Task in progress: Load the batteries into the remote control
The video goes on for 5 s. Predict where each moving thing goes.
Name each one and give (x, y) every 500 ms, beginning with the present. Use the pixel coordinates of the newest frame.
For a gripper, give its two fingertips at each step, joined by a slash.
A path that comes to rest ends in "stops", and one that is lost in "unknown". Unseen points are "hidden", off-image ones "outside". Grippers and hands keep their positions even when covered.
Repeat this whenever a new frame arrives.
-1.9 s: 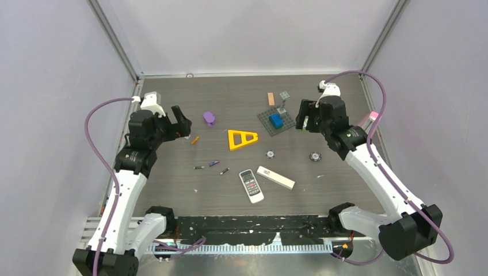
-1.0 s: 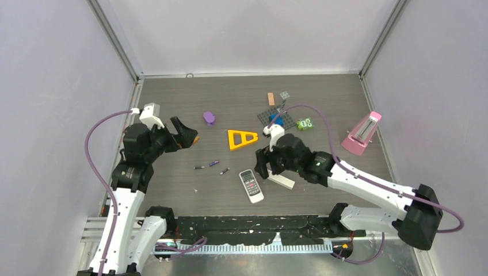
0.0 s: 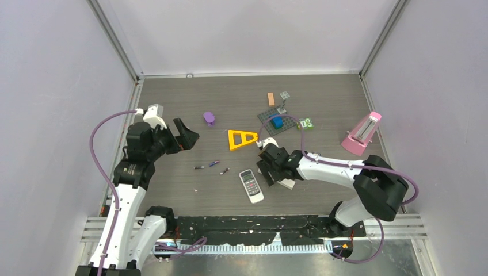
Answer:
white remote control: (251, 186) (251, 186) (251, 186) (251, 186) (251, 186) (251, 186) (251, 185) (235, 171) (229, 164) (225, 165) (216, 167)
long white bar: (275, 178) (280, 172) (287, 161) stops
robot's left gripper: (178, 138)/(198, 134) (178, 140)/(198, 135) (178, 140)/(198, 137) (179, 143)/(198, 139) (180, 144)/(199, 141) (179, 144)/(199, 141) (193, 148)/(209, 147) (218, 154)/(229, 155) (225, 154)/(229, 151) (221, 155)/(223, 153) (210, 155)/(213, 152)
robot's right gripper: (270, 179)/(285, 170) (276, 174)/(283, 170) (284, 159)/(293, 157) (276, 156)/(295, 152) (246, 184)/(264, 173) (246, 195)/(261, 183) (248, 192)/(260, 184) (233, 177)/(244, 168) (228, 172)/(239, 163) (224, 173)/(240, 158) (218, 178)/(230, 159)

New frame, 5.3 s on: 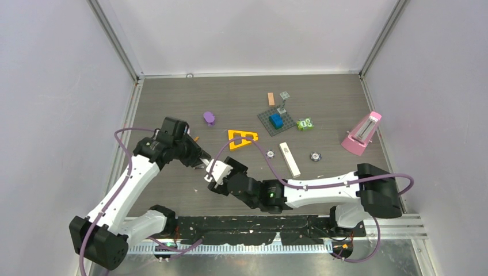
white remote control: (212, 168) (211, 167) (212, 166) (222, 154) (222, 149) (215, 145) (214, 143) (214, 142) (214, 147) (213, 152) (206, 139)
white battery cover: hidden hidden hidden hidden (232, 160) (227, 158) (226, 156) (226, 152) (227, 156) (226, 160) (220, 143)
robot's left gripper: (206, 159)/(209, 156) (204, 160)/(207, 157) (206, 161)/(212, 154) (203, 145)/(215, 137) (211, 132)/(219, 134) (219, 135)/(220, 139) (220, 136)/(220, 136) (218, 134)/(217, 133) (216, 138)/(215, 137) (215, 144)/(214, 143) (205, 133)/(205, 131)
robot's right gripper: (217, 176)/(228, 161) (216, 174)/(224, 162) (220, 170)/(223, 166) (223, 161)/(227, 157) (226, 157)/(228, 154) (220, 153)/(221, 152) (220, 152)/(220, 152) (222, 147)/(224, 148) (223, 151)/(224, 152) (224, 156)/(224, 157) (232, 151)/(234, 153)

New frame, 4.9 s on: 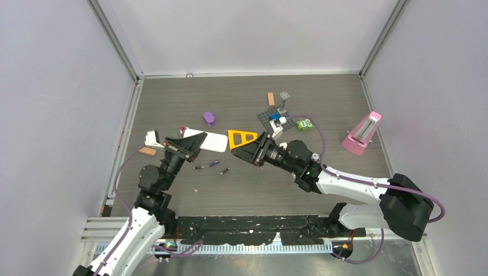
white remote control: (206, 140) (207, 138) (209, 141) (213, 143) (215, 143) (214, 140) (215, 141) (215, 141) (214, 143) (211, 148) (209, 154)
white battery cover: (220, 143) (221, 142) (223, 146) (227, 149) (229, 149) (228, 146) (229, 148) (229, 149) (234, 153) (242, 161) (248, 171)
robot's left gripper: (206, 133)/(205, 132) (206, 131)/(206, 129) (211, 134)/(210, 133) (212, 135)/(212, 133) (215, 135)/(214, 133) (214, 133)/(213, 131) (215, 134)/(215, 132) (215, 134)/(216, 133) (213, 136)/(215, 135) (207, 142)/(209, 141) (216, 147)/(218, 149)
robot's right gripper: (232, 150)/(234, 152) (230, 146)/(235, 150) (219, 141)/(224, 144) (222, 145)/(224, 147) (227, 145)/(227, 146) (224, 144)/(227, 147) (226, 147)/(230, 150) (228, 150)/(231, 153) (228, 150)/(229, 151) (238, 149)/(239, 150) (246, 175)/(247, 175)

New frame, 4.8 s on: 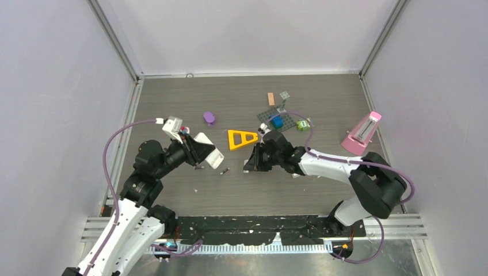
white remote control: (208, 151) (212, 159) (214, 164) (216, 168) (215, 163) (215, 157) (213, 151) (202, 145) (191, 142) (179, 147) (173, 149)
white battery cover: (247, 167) (249, 178) stops
robot's left gripper: (212, 144)/(214, 145) (217, 154)/(219, 156) (220, 159)/(223, 161) (223, 164)/(224, 167) (225, 163)/(225, 166) (225, 153)/(225, 158) (223, 148)/(223, 151) (222, 145)/(223, 147) (184, 140)/(188, 139) (175, 145)/(179, 144) (173, 144)/(178, 143)
robot's right gripper: (245, 168)/(246, 168) (247, 177)/(258, 177) (245, 172)/(257, 166) (225, 182)/(231, 165) (220, 180)/(223, 171) (217, 169)/(218, 166) (213, 167)/(213, 164) (214, 170)/(218, 161) (221, 171)/(231, 158) (221, 182)/(226, 166) (223, 174)/(226, 164)

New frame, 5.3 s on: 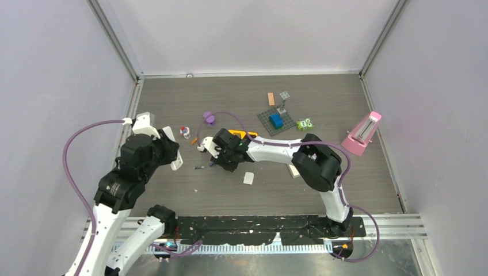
white remote control: (172, 149) (184, 149) (212, 151) (219, 152) (225, 153) stops
small dark battery: hidden (226, 155) (242, 151) hidden hidden hidden hidden hidden hidden (223, 171) (225, 170)
robot's left gripper: (173, 144)/(178, 143) (186, 146)/(190, 146) (217, 148)/(220, 148) (230, 152)/(232, 151) stops
robot's right gripper: (226, 169)/(227, 165) (235, 167)/(236, 166) (243, 154)/(244, 153) (230, 169)/(230, 167) (224, 170)/(224, 169) (221, 166)/(221, 165) (220, 168)/(220, 166) (224, 171)/(224, 168) (223, 175)/(224, 168) (221, 178)/(223, 168) (224, 176)/(232, 155)

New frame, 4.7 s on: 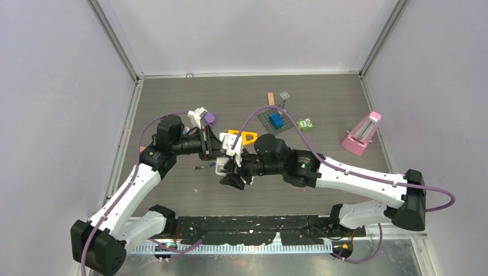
white remote control: (226, 154) (227, 153) (227, 151) (228, 149) (227, 149) (227, 148) (228, 148) (228, 148) (228, 147) (228, 147) (219, 141)
small dark battery: (223, 171) (226, 170) (226, 167) hidden hidden hidden hidden hidden (227, 164) (227, 163) (220, 158)
robot's left gripper: (232, 154)/(234, 153) (234, 153)/(235, 151) (234, 150)/(235, 148) (234, 148)/(236, 147) (235, 148)/(236, 146) (235, 147)/(236, 146) (235, 147)/(236, 146) (235, 147)/(236, 146) (235, 146)/(236, 145) (235, 145)/(236, 144) (227, 137)/(228, 137)
robot's right gripper: (221, 180)/(224, 166) (230, 165)/(242, 144) (227, 164)/(242, 157) (220, 166)/(234, 165) (217, 165)/(228, 165) (220, 165)/(227, 166) (220, 165)/(226, 166) (221, 163)/(228, 164) (225, 163)/(228, 163) (224, 162)/(228, 163) (232, 153)/(241, 153)

